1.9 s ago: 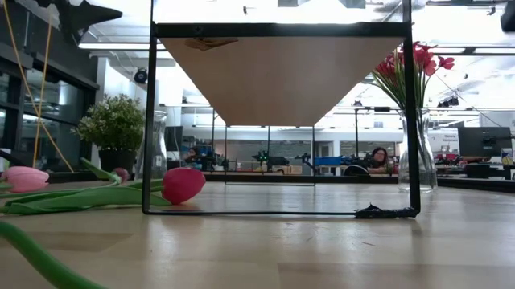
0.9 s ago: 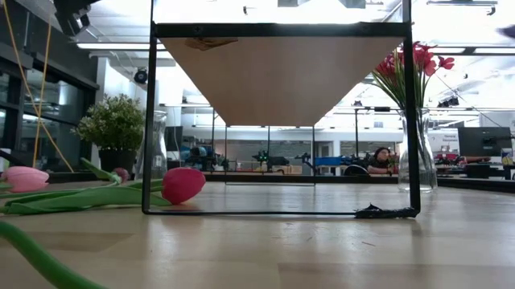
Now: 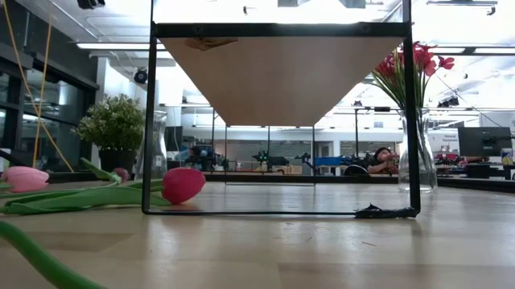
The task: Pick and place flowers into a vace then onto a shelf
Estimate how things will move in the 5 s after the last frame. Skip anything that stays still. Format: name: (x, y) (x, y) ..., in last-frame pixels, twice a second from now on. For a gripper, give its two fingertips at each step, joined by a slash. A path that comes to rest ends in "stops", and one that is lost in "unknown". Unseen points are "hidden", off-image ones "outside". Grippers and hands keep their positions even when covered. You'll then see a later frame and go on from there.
purple flower bunch: hidden hidden hidden hidden hidden hidden hidden hidden (195, 6) (185, 3) (187, 3)

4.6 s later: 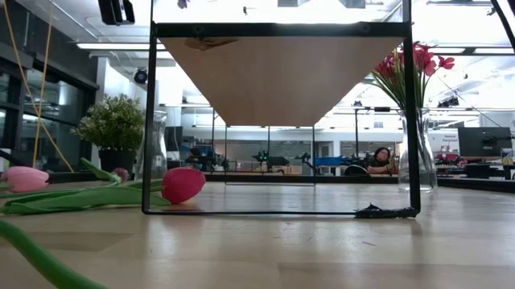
purple flower bunch: (183, 2) (189, 3) (194, 4) hidden hidden hidden hidden hidden hidden hidden hidden

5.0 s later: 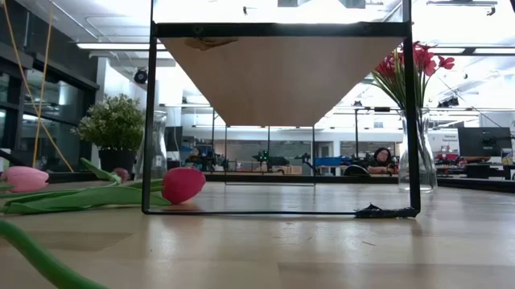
purple flower bunch: hidden hidden hidden hidden hidden hidden hidden hidden (498, 5) (480, 7) (439, 9)

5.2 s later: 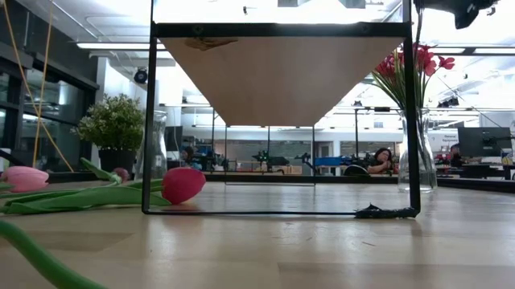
purple flower bunch: (420, 10) (420, 13) (417, 16) (411, 21) (405, 27) (403, 34) (404, 35) (405, 41) (408, 45) stops
robot's right gripper: (415, 3)/(415, 3) (414, 18)/(414, 18) (413, 35)/(413, 35) (409, 40)/(409, 40) (407, 50)/(407, 50) (406, 56)/(406, 56) (406, 56)/(407, 57) (407, 58)/(408, 60) (409, 59)/(411, 64) (412, 54)/(412, 61) (418, 49)/(415, 56)

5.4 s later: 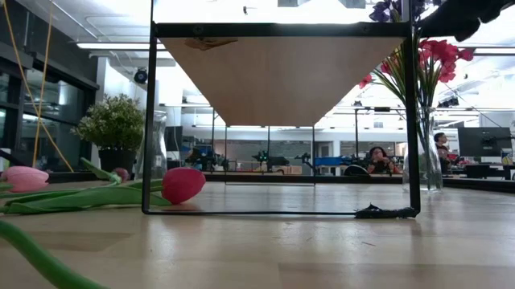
purple flower bunch: (412, 47) (420, 51) (427, 57) (430, 66) (433, 74) stops
robot's right gripper: (422, 26)/(417, 35) outside/(426, 11) outside outside outside outside outside outside outside outside outside

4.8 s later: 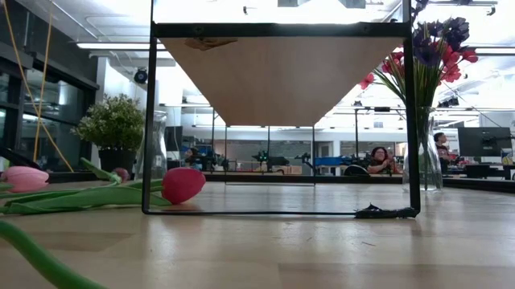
light pink tulip: (18, 181) (19, 181) (20, 181) (25, 181) (32, 174) (39, 134) (48, 75) (60, 19) (90, 13) (129, 13) (137, 11)
robot's left gripper: outside outside outside outside outside outside outside (65, 24)/(65, 24) outside outside outside

